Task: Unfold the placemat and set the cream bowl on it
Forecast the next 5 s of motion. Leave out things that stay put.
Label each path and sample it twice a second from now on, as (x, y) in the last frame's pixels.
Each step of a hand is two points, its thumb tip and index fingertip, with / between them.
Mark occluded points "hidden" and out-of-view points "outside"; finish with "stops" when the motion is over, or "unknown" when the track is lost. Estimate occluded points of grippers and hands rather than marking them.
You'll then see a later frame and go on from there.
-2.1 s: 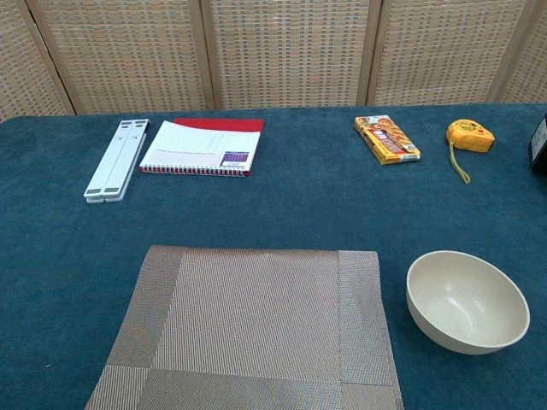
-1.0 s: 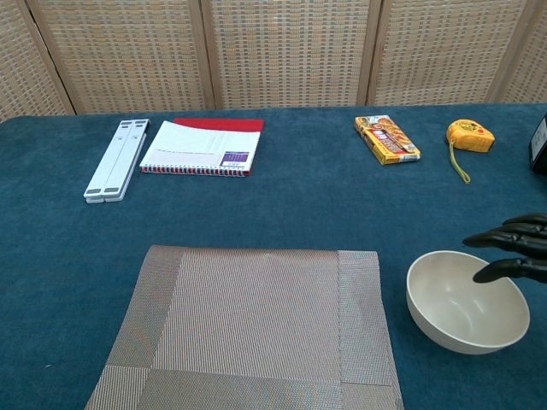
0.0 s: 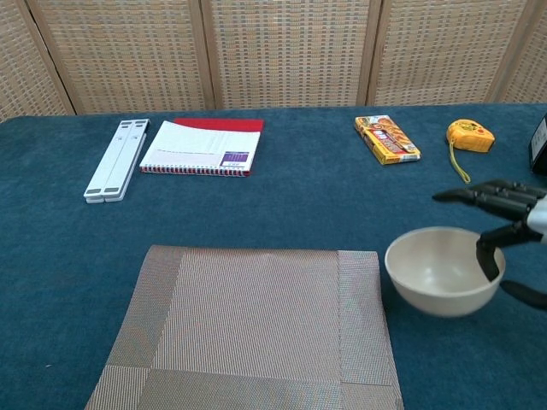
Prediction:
cream bowl: (444, 271) (479, 166) (500, 163) (509, 170) stops
brown woven placemat: (256, 333) (256, 333) (256, 333) (256, 333) (256, 333) (256, 333) (256, 333) (256, 333) (262, 331) (268, 329) (270, 328)
left robot hand: outside outside outside outside outside (23, 330)/(100, 253) (57, 397)/(102, 366) (79, 407)/(116, 382) (101, 404)/(126, 390) (111, 396)/(124, 390) (116, 390)/(125, 386)
right robot hand: (502, 284)/(493, 278) (518, 174)/(512, 163) (535, 167)/(529, 152) (545, 175)/(541, 155) outside outside outside outside outside outside outside

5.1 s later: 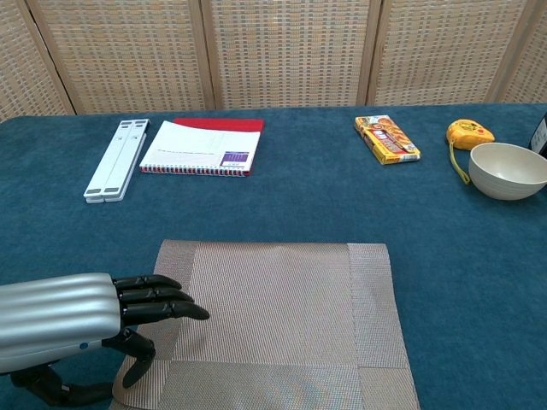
brown woven placemat: (270, 328) (272, 327) (273, 327) (274, 298) (274, 266) (269, 289) (269, 289) (269, 289) (269, 289) (269, 288) (267, 283)
left robot hand: (117, 389)/(126, 385) (126, 378)/(133, 379) (155, 304)/(161, 304) (178, 198)/(184, 192) (179, 116)/(184, 96) (140, 106)/(146, 34) (16, 124)/(15, 32) outside outside outside outside
right robot hand: outside outside outside outside outside outside (539, 275)/(497, 202) (496, 385)/(383, 320) (445, 402)/(336, 348) (419, 406)/(316, 356) (396, 382)/(313, 345)

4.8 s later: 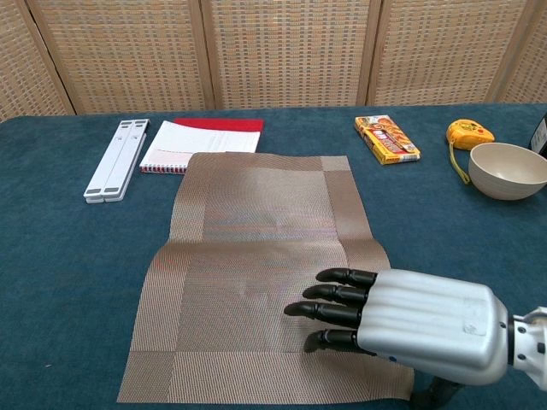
brown woven placemat: (269, 286) (264, 278) (295, 297) (352, 290) (385, 261) (377, 268) stops
left robot hand: outside outside outside outside outside (0, 202)/(53, 99) (136, 261)/(210, 182) (160, 278)/(233, 213) (172, 277)/(243, 219) (200, 247)/(251, 213) (205, 243)/(224, 233)
right robot hand: (409, 399)/(307, 349) (376, 357)/(322, 338) (420, 358)/(406, 361) (501, 272)/(482, 276) (513, 183)/(426, 172) (545, 137)/(502, 73) outside outside outside outside outside

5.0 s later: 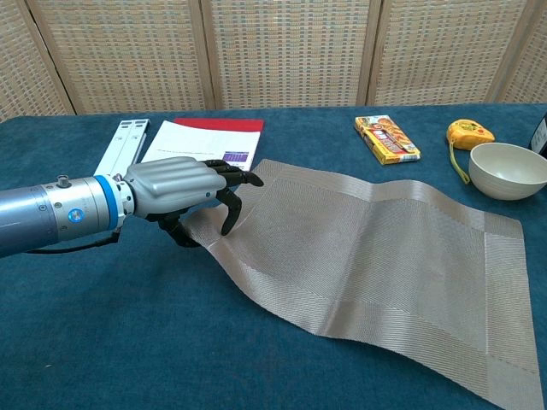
brown woven placemat: (380, 266) (377, 272) (347, 295) (309, 304) (293, 315) (317, 317) (351, 316) (360, 317) (352, 319) stops
left robot hand: (205, 243)/(224, 233) (192, 250)/(211, 241) (158, 268)/(176, 258) (123, 282)/(138, 273) (103, 320)/(123, 310) (142, 332)/(162, 318) (197, 333)/(216, 317) (198, 342)/(229, 313) (164, 331)/(241, 252) (109, 191)/(160, 86) (0, 149)/(15, 52)

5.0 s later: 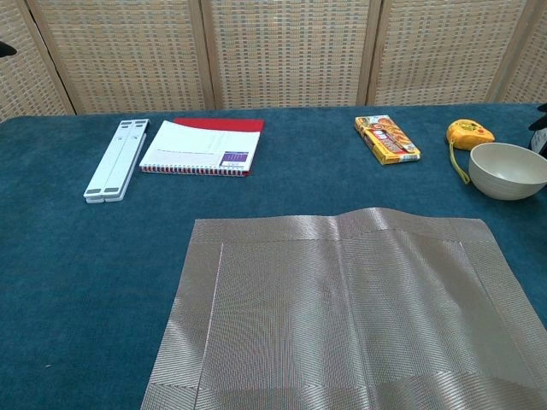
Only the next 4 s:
cream bowl: (509, 171) (509, 171) (502, 162) (479, 134) (411, 215) (385, 302) (396, 285) stops
left robot hand: (0, 149)/(15, 52) (0, 137)/(1, 38) (0, 138)/(1, 41) (0, 143)/(5, 45) (0, 148)/(10, 50) (0, 152)/(14, 55) (0, 154)/(16, 56) (0, 150)/(12, 52) outside
right robot hand: (545, 171)/(530, 128) (545, 191)/(517, 162) (518, 184)/(515, 167) (498, 161)/(497, 143) (456, 244)/(450, 231) (441, 326)/(435, 322) (444, 312)/(438, 307) (475, 305)/(394, 248) outside

